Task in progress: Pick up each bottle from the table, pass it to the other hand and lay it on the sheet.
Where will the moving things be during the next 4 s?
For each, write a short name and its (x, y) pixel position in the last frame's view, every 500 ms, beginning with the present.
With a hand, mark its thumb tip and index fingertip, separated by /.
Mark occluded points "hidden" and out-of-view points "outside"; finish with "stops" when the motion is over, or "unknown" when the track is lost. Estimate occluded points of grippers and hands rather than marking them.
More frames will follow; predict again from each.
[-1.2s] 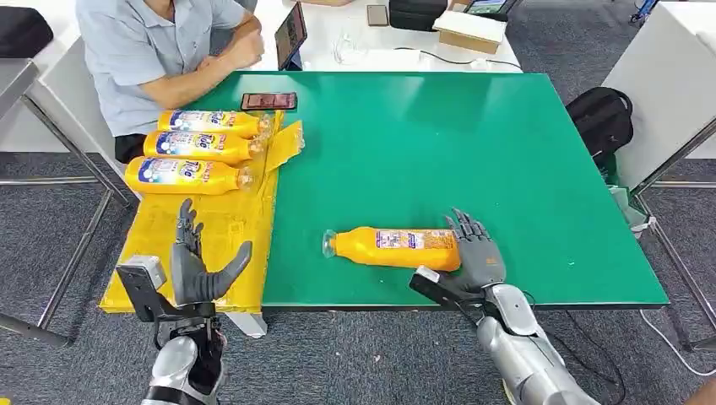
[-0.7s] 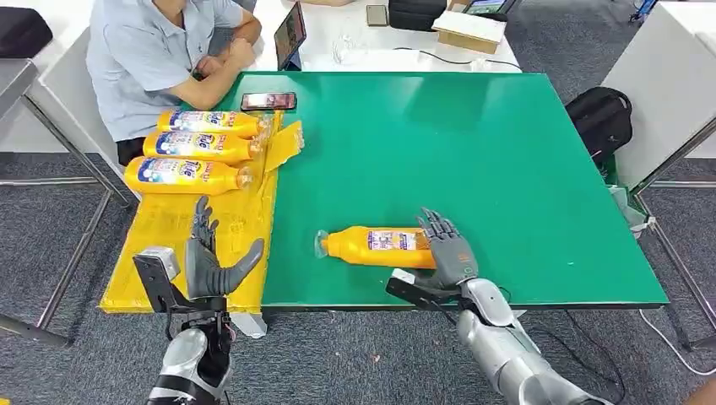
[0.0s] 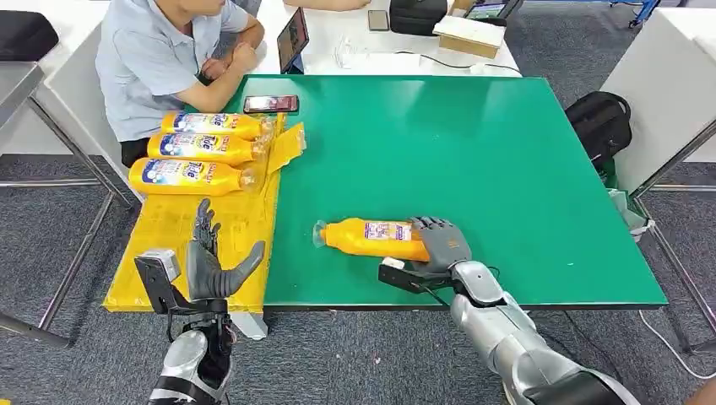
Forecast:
orange bottle with clear cap: (381, 238) (379, 233) (363, 211) (329, 209) (267, 253) (262, 255) (261, 248) (258, 241) (256, 234)
left robot hand: (262, 243)/(206, 200) (265, 249)/(209, 204) (295, 274)/(244, 215) (335, 295)/(289, 221) (332, 295)/(290, 213) (314, 290)/(284, 226) (288, 277)/(271, 224) (262, 262)/(256, 215) (235, 247)/(242, 206)
right robot hand: (407, 264)/(413, 220) (404, 265)/(414, 222) (377, 265)/(401, 217) (349, 266)/(377, 211) (316, 307)/(324, 239) (295, 338)/(311, 254) (311, 332)/(327, 249) (336, 317)/(348, 239) (361, 302)/(369, 230)

